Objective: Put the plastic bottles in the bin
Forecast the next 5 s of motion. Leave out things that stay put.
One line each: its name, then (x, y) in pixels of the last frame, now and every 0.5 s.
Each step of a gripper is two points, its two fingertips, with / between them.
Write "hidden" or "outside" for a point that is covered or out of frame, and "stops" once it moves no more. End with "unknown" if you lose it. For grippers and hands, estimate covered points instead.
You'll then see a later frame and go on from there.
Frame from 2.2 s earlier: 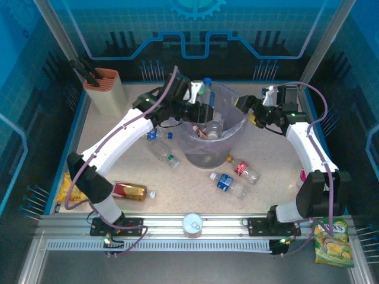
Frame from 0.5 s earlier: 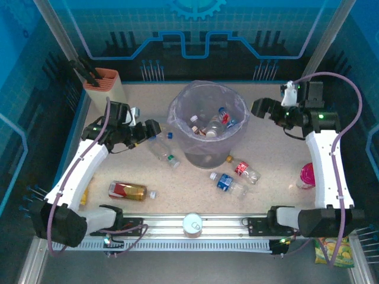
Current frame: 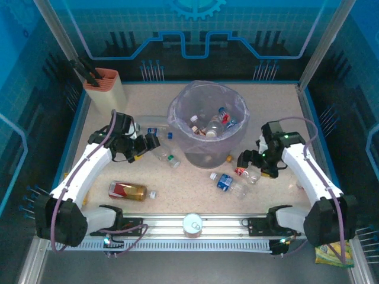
red-label bottle with orange cap: (244, 170) (246, 169) (248, 161) (253, 154) (265, 110) (242, 94) (211, 103) (196, 118) stops
robot's left gripper: (143, 155)/(158, 146) (143, 160)/(157, 151) (143, 159)/(158, 150) (144, 160)/(158, 151) (144, 162)/(159, 153) (144, 163)/(159, 153) (141, 168)/(156, 158) (141, 170)/(156, 160) (143, 169)/(158, 160) (146, 159)/(161, 150) (143, 166)/(159, 155)
robot's right gripper: (241, 167)/(261, 174) (241, 171)/(261, 177) (244, 170)/(258, 175) (249, 165)/(260, 170) (261, 126)/(272, 131) (238, 106)/(250, 108) (209, 123)/(222, 121) (204, 122)/(222, 118) (225, 140)/(246, 128) (229, 172)/(250, 162) (227, 184)/(248, 178)

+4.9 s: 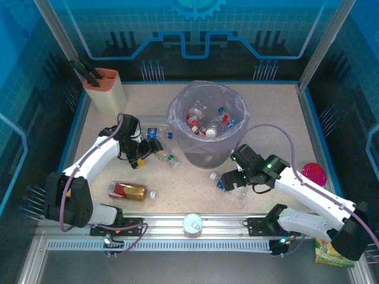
blue-label bottle with white cap: (229, 185) (230, 183) (242, 178) (257, 166) (273, 124) (245, 96) (216, 103) (214, 111) (220, 117) stops
red and gold label bottle: (131, 192) (131, 192) (131, 192) (131, 192) (131, 192) (131, 192) (131, 192) (131, 192) (131, 192) (131, 192) (128, 184)
robot's left gripper: (145, 163)/(160, 153) (138, 169)/(155, 159) (138, 169)/(156, 158) (139, 166)/(156, 155) (136, 169)/(155, 158) (130, 176)/(150, 165) (127, 190)/(147, 177) (126, 201)/(144, 184) (131, 205)/(147, 186) (133, 205)/(148, 188) (137, 199)/(147, 186)
robot's right gripper: (227, 182)/(248, 175) (225, 188)/(245, 184) (234, 184)/(248, 184) (250, 171)/(262, 175) (275, 121)/(287, 125) (236, 98)/(249, 97) (211, 108)/(223, 106) (205, 115)/(223, 111) (206, 100)/(225, 96) (217, 101)/(236, 98) (226, 103)/(243, 105)

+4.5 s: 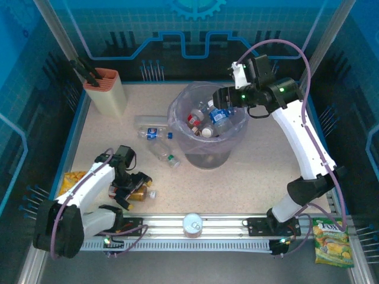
red and gold label bottle: (131, 192) (128, 184) (126, 177) (153, 142) (181, 107) (193, 114) (200, 123) stops
robot's left gripper: (133, 205)/(148, 188) (137, 199)/(147, 186) (132, 186)/(142, 174) (135, 129)/(149, 121) (178, 118)/(192, 115) (181, 123)/(203, 120) (170, 113)/(190, 109) (134, 133)/(151, 122) (154, 159)/(166, 145) (161, 163)/(171, 150) (160, 161)/(168, 152)
robot's right gripper: (217, 100)/(236, 97) (226, 103)/(243, 105) (230, 94)/(247, 97) (230, 94)/(247, 97) (227, 95)/(244, 98) (228, 96)/(244, 99) (227, 96)/(244, 99) (230, 97)/(247, 100) (243, 104)/(260, 107) (243, 107)/(260, 111) (241, 107)/(258, 111)

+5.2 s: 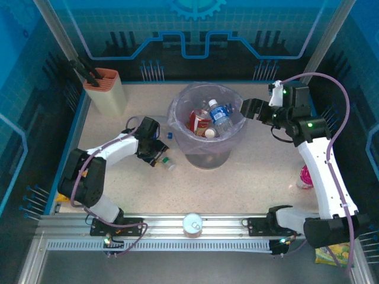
clear bottle with green neck label: (159, 156) (144, 130) (172, 78) (188, 96) (193, 105) (191, 110) (190, 114) stops
robot's left gripper: (158, 161)/(165, 153) (143, 137)/(151, 129) (166, 83)/(177, 85) (186, 97)/(197, 103) (189, 90)/(202, 96) (196, 106)/(201, 108) (195, 107)/(201, 109) (188, 80)/(203, 85) (134, 110)/(151, 103) (141, 138)/(148, 120) (148, 141)/(151, 126)
robot's right gripper: (243, 107)/(259, 112) (240, 112)/(250, 116) (239, 112)/(248, 117) (239, 113)/(248, 117) (238, 113)/(248, 117) (238, 113)/(248, 118) (238, 113)/(248, 118) (238, 104)/(250, 108) (239, 104)/(252, 109) (241, 106)/(255, 110) (242, 108)/(257, 112)

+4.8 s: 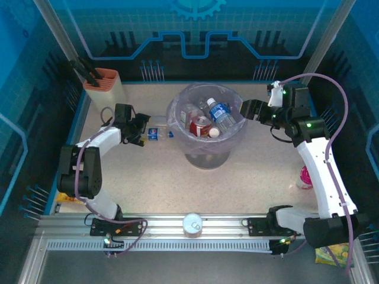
Pepsi bottle with blue cap: (156, 134) (154, 131) (148, 116) (144, 70) (211, 86) (227, 95) (226, 95) (225, 100) (224, 105) stops
robot's left gripper: (145, 138)/(150, 122) (149, 142)/(151, 130) (142, 130)/(144, 120) (133, 67)/(137, 59) (202, 84)/(209, 81) (215, 97)/(226, 94) (205, 96)/(219, 94) (153, 108)/(165, 100) (150, 122)/(161, 109) (151, 129)/(162, 113) (152, 133)/(159, 116)
robot's right gripper: (242, 108)/(257, 112) (242, 109)/(257, 113) (245, 108)/(260, 112) (244, 108)/(259, 112) (241, 107)/(256, 111) (234, 99)/(248, 101) (226, 80)/(238, 81) (215, 80)/(223, 79) (216, 96)/(223, 96) (218, 85)/(230, 84) (237, 96)/(249, 96)

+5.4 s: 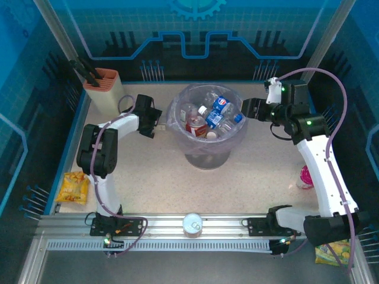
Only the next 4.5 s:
clear square bottle with white label: (154, 123) (152, 125) (150, 124) (143, 112) (148, 91) (196, 99) (197, 99) (198, 95) (200, 90) (205, 68)
robot's left gripper: (153, 132)/(159, 117) (154, 133)/(158, 122) (152, 133)/(156, 123) (140, 119)/(148, 110) (146, 96)/(157, 91) (192, 105)/(203, 105) (192, 100)/(200, 101) (194, 102)/(202, 104) (189, 95)/(204, 100) (162, 105)/(174, 100)
robot's right gripper: (243, 105)/(256, 107) (245, 106)/(257, 108) (248, 109)/(260, 111) (247, 106)/(258, 109) (242, 102)/(253, 106) (243, 101)/(254, 104) (242, 96)/(252, 100) (204, 77)/(217, 80) (200, 69)/(208, 71) (206, 45)/(215, 40)

